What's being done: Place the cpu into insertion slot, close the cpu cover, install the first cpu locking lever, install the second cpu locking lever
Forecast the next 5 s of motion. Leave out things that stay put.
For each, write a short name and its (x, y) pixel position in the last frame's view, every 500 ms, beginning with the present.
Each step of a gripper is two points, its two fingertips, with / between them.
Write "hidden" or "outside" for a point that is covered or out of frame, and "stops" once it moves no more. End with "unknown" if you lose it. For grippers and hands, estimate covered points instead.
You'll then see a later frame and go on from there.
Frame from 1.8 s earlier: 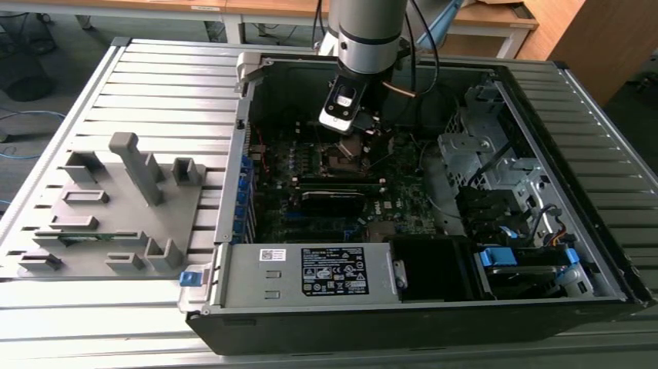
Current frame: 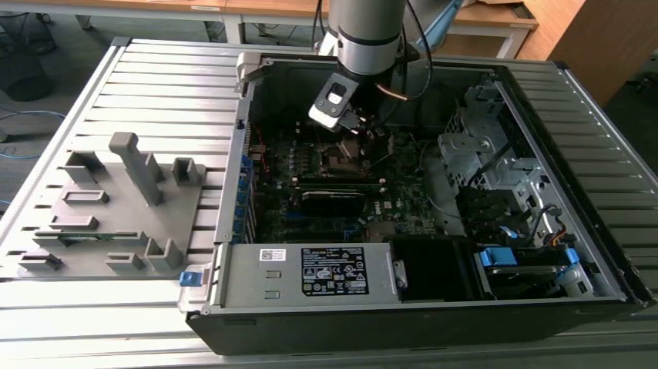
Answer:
gripper: (364, 160)/(353, 142) (363, 160)/(354, 142) (363, 161)/(355, 143) (362, 163)/(356, 144) (361, 163)/(357, 144) (357, 164)/(354, 145) (353, 164)/(350, 145) stops

